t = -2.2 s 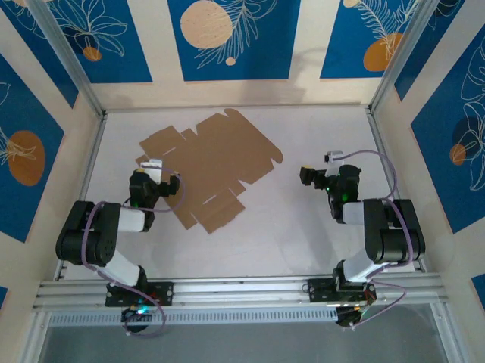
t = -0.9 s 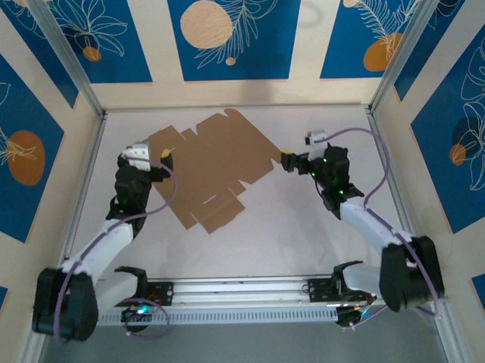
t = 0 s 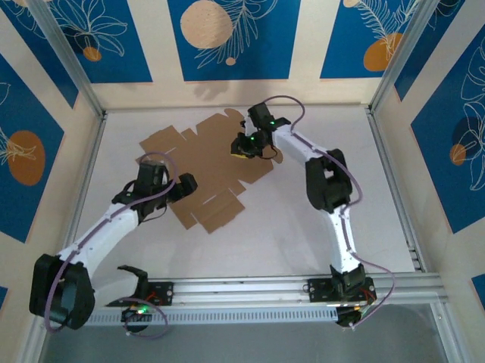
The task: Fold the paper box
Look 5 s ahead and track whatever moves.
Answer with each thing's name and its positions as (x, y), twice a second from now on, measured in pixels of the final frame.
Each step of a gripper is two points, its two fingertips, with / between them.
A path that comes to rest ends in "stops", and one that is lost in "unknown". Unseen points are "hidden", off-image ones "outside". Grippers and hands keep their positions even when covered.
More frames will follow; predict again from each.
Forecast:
brown cardboard box blank: (209, 166) (218, 176) (230, 191) (233, 189) (239, 182) (243, 182) (245, 179) (243, 177) stops
robot's left gripper: (171, 195)/(192, 183) (173, 198)/(192, 184) (180, 196)/(198, 184) (181, 185)/(200, 177) (190, 178)/(209, 170) (199, 190)/(214, 178) (204, 193)/(218, 182) (205, 198)/(219, 188) (210, 199)/(223, 188) stops
robot's right gripper: (232, 153)/(236, 154) (248, 165)/(250, 165) (259, 191)/(270, 194) (275, 153)/(295, 162) (268, 163)/(288, 172) (252, 213)/(270, 224) (256, 200)/(274, 211) (259, 180)/(275, 193) (277, 206)/(287, 219) (278, 207)/(287, 220) (274, 210)/(283, 219)

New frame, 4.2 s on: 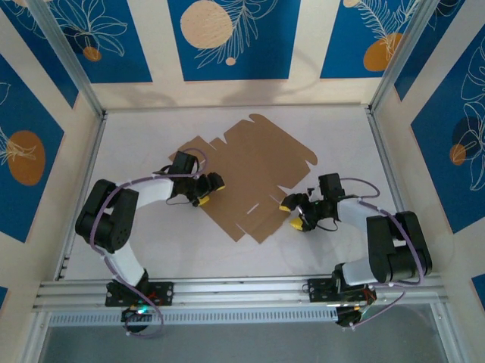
brown cardboard box blank: (245, 174) (243, 173) (241, 173) (239, 172) (240, 168) (240, 166) (241, 166) (245, 163) (245, 155) (234, 130) (241, 126)
robot's left gripper: (210, 199)/(224, 188) (210, 199)/(224, 188) (210, 199)/(224, 188) (207, 200)/(222, 187) (187, 197)/(198, 179) (190, 210)/(196, 191) (199, 193)/(201, 186) (203, 174)/(204, 173) (205, 153)/(206, 152) (204, 91)/(209, 93) (230, 96)/(231, 97)
robot's right gripper: (280, 208)/(290, 221) (275, 208)/(283, 219) (276, 211)/(283, 218) (277, 210)/(278, 211) (278, 199)/(279, 200) (278, 196)/(278, 197) (274, 199)/(274, 200) (275, 198)/(284, 214) (287, 196)/(308, 205) (271, 132)/(291, 122) (270, 108)/(292, 85)

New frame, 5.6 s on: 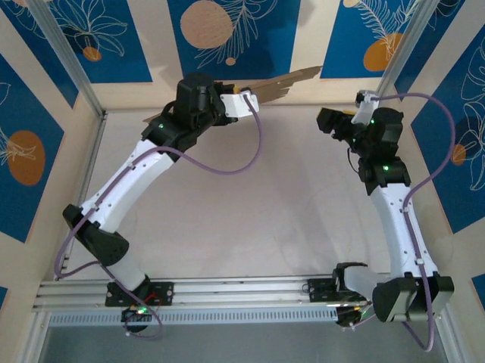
brown cardboard box blank: (231, 101) (237, 90) (242, 88) (244, 83) (248, 82) (242, 85) (241, 114) (239, 144) (239, 165) (239, 179) (239, 190)
robot's left gripper: (237, 90)/(237, 91) (219, 75)/(220, 75) (203, 88)/(203, 88) (195, 84)/(195, 85) (193, 85)/(194, 85) (174, 67)/(174, 67) (197, 90)/(198, 90) (200, 109)/(200, 109) (218, 139)/(218, 139) (222, 146)/(223, 146) (222, 146)/(222, 146)
robot's right gripper: (322, 109)/(342, 112) (318, 127)/(340, 130) (324, 116)/(338, 118) (304, 114)/(308, 114) (299, 112)/(301, 109) (299, 120)/(301, 119) (278, 133)/(284, 131) (286, 155)/(293, 158) (277, 204)/(290, 214) (274, 192)/(281, 195) (249, 185)/(249, 186)

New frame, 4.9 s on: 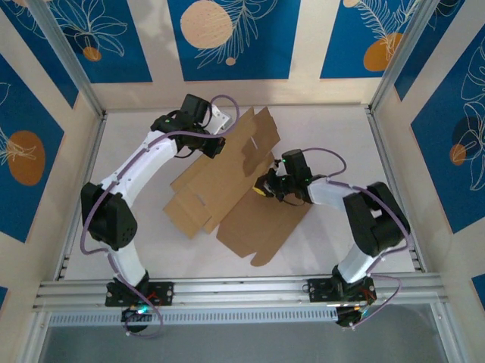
brown cardboard box blank: (239, 190) (239, 190) (239, 191) (243, 192) (245, 196) (246, 198) (250, 203) (248, 202) (248, 195) (245, 184) (244, 182)
robot's left gripper: (222, 146)/(222, 146) (221, 145)/(222, 145) (220, 149)/(220, 149) (221, 150)/(222, 150) (227, 152)/(227, 152) (230, 154)/(230, 155) (246, 164)/(246, 165) (241, 160)/(241, 160) (253, 154)/(253, 155) (256, 152)/(256, 153) (256, 148)/(256, 149)
robot's right gripper: (253, 187)/(254, 187) (236, 178)/(237, 179) (233, 183)/(233, 183) (241, 181)/(242, 182) (248, 189)/(249, 190) (250, 195)/(250, 196) (250, 195)/(250, 196) (281, 174)/(285, 182) (296, 136)/(310, 147) (293, 146)/(307, 155) (309, 138)/(318, 151)

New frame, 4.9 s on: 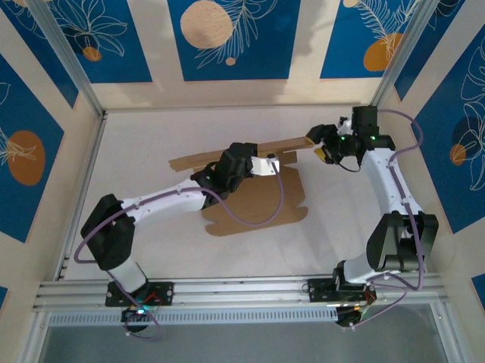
brown cardboard box blank: (246, 181) (240, 185) (237, 187) (234, 188) (234, 183) (235, 180) (236, 179) stops
robot's left gripper: (256, 146)/(256, 147) (245, 139)/(245, 140) (242, 148)/(242, 148) (241, 144)/(241, 145) (241, 140)/(241, 140) stops
robot's right gripper: (306, 138)/(314, 150) (301, 136)/(318, 127) (288, 147)/(298, 126) (284, 143)/(287, 134) (282, 136)/(282, 136) (271, 140)/(280, 131) (295, 116)/(301, 116) (293, 122)/(293, 123) (277, 135)/(278, 135) (282, 139)/(287, 142) (285, 157)/(298, 157)

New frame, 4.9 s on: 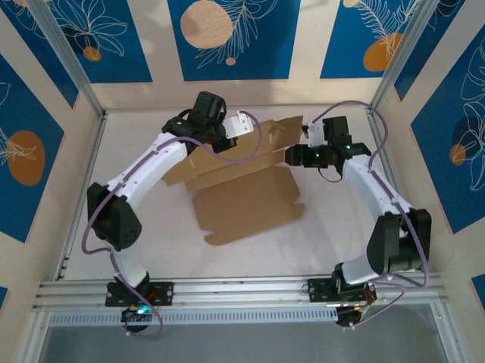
brown cardboard box blank: (239, 176) (240, 181) (241, 183) (243, 183) (241, 184) (239, 185) (239, 185) (242, 190) (244, 192) stops
robot's left gripper: (236, 134)/(236, 135) (235, 140)/(235, 140) (231, 139)/(231, 139) (231, 138)/(231, 139) (230, 137)/(230, 138) (229, 137)/(230, 137) (232, 137)/(232, 137) (241, 142)/(241, 143) (249, 149)/(249, 149) stops
robot's right gripper: (286, 157)/(299, 157) (281, 166)/(295, 167) (280, 170)/(291, 170) (282, 163)/(292, 164) (281, 162)/(289, 163) (282, 166)/(286, 166) (273, 171)/(277, 170) (285, 159)/(295, 161) (300, 150)/(306, 153) (297, 161)/(307, 162) (313, 136)/(317, 139)

